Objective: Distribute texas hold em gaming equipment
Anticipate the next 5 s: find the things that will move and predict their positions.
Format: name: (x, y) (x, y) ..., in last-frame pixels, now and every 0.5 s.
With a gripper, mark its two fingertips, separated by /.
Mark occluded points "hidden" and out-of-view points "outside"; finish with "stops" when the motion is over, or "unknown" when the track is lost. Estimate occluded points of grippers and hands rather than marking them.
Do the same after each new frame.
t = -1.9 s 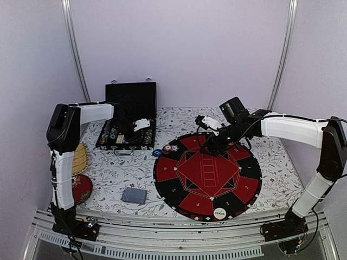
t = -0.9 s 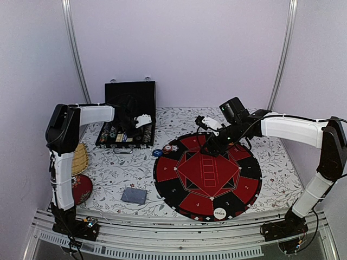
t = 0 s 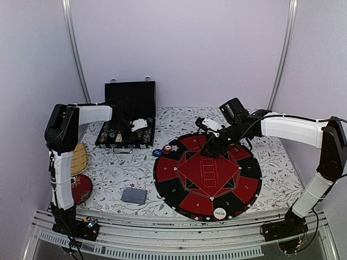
small stack of dark poker chips: hidden hidden hidden hidden hidden (138, 107) (160, 134) (178, 157) stops
robot's left gripper: (136, 135)/(137, 141) (136, 135)/(137, 141) (138, 135)/(139, 141) (141, 135)/(141, 141) (141, 138)/(141, 141) (137, 111)/(139, 114) (166, 145)/(168, 143) (183, 158)/(184, 155) stops
robot's right gripper: (202, 154)/(210, 142) (202, 154)/(210, 142) (202, 154)/(210, 142) (201, 154)/(209, 143) (201, 156)/(209, 144) (201, 154)/(210, 143) (203, 147)/(214, 134) (183, 168)/(190, 151) (176, 163)/(179, 151) (177, 162)/(178, 155) (176, 163)/(178, 155)

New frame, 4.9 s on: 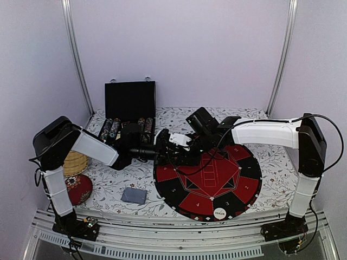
small stack of dark poker chips: (177, 157) (179, 155) (185, 153) (213, 151) (232, 147) (239, 148) stops
robot's left gripper: (183, 157)/(184, 154) (182, 157)/(184, 151) (173, 153)/(179, 144) (159, 139)/(168, 132) (144, 133)/(154, 127) (143, 135)/(152, 129) (141, 135)/(151, 128) (138, 134)/(149, 128) (127, 127)/(138, 121) (119, 124)/(130, 118) (118, 124)/(130, 118)
robot's right gripper: (177, 163)/(178, 155) (177, 164)/(179, 156) (183, 159)/(185, 152) (215, 155)/(219, 150) (238, 145)/(243, 142) (237, 150)/(242, 147) (236, 151)/(242, 148) (236, 151)/(242, 148) (236, 151)/(242, 148) (236, 151)/(243, 147) (232, 152)/(245, 145)

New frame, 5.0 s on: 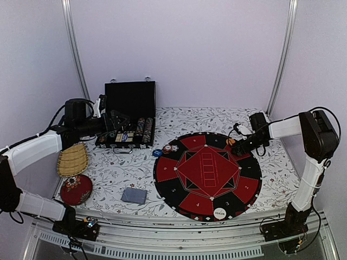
deck of blue-backed cards: (134, 196) (134, 196) (134, 196) (134, 196) (134, 196) (134, 196) (134, 196) (134, 196) (135, 195) (138, 186) (141, 174)
robot's left gripper: (118, 124)/(130, 118) (111, 121)/(126, 118) (97, 121)/(116, 122) (102, 139)/(120, 141) (145, 161)/(150, 185) (137, 172)/(134, 194) (137, 183)/(133, 202) (136, 187)/(133, 206) (138, 189)/(135, 204) (140, 185)/(137, 197) (145, 162)/(144, 177)
robot's right gripper: (232, 152)/(245, 145) (238, 106)/(253, 99) (240, 107)/(252, 103) (236, 134)/(246, 135) (223, 140)/(233, 139) (221, 144)/(230, 143) (220, 146)/(229, 144) (220, 146)/(229, 144) (220, 146)/(229, 144) (212, 148)/(221, 146) (172, 158)/(179, 160)

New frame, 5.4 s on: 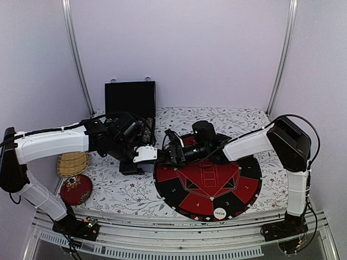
deck of blue-backed cards: (143, 165) (146, 164) (150, 166) (152, 167) (154, 165) (155, 163) (154, 161) stops
robot's left gripper: (144, 159)/(144, 174) (145, 157)/(146, 172) (142, 154)/(144, 176) (147, 156)/(149, 176) (150, 160)/(152, 174) (152, 157)/(153, 170) (151, 157)/(153, 170) (151, 157)/(152, 169) (150, 156)/(152, 168) stops
robot's right gripper: (156, 161)/(161, 164) (145, 158)/(148, 161) (152, 165)/(152, 165) (154, 165)/(154, 165) (155, 164)/(155, 164) (155, 162)/(157, 162) (158, 160)/(161, 160) (157, 159)/(161, 158) (160, 157)/(163, 157) (162, 157)/(163, 156) (165, 155)/(165, 155)

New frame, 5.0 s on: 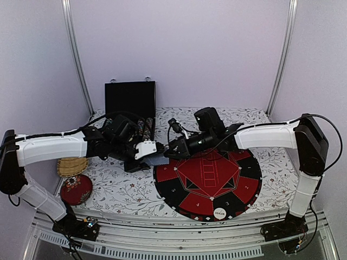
single blue-backed playing card: (158, 158) (169, 141) (203, 126) (221, 129) (225, 129) (231, 127) (239, 121) (238, 118) (224, 126) (218, 140) (219, 140)
robot's right gripper: (165, 155)/(165, 155) (178, 140)/(178, 140) (214, 124)/(214, 124) (227, 129)/(227, 129) (229, 131)/(229, 131) (237, 127)/(237, 127) (248, 123)/(248, 123) (244, 117)/(244, 117) (228, 128)/(228, 128) (221, 136)/(221, 136) (220, 134)/(220, 134)

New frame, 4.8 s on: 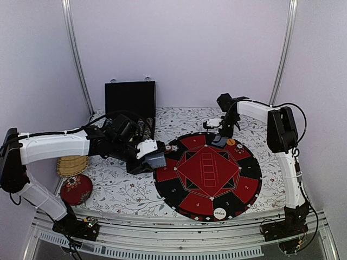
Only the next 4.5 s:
robot's right gripper: (222, 135)/(222, 135) (217, 132)/(217, 132) (220, 132)/(220, 132) (222, 131)/(222, 131) (223, 133)/(222, 118) (199, 89)/(213, 78) (164, 140)/(169, 138) (152, 153)/(157, 152) (155, 154)/(159, 152) (160, 151)/(161, 150)

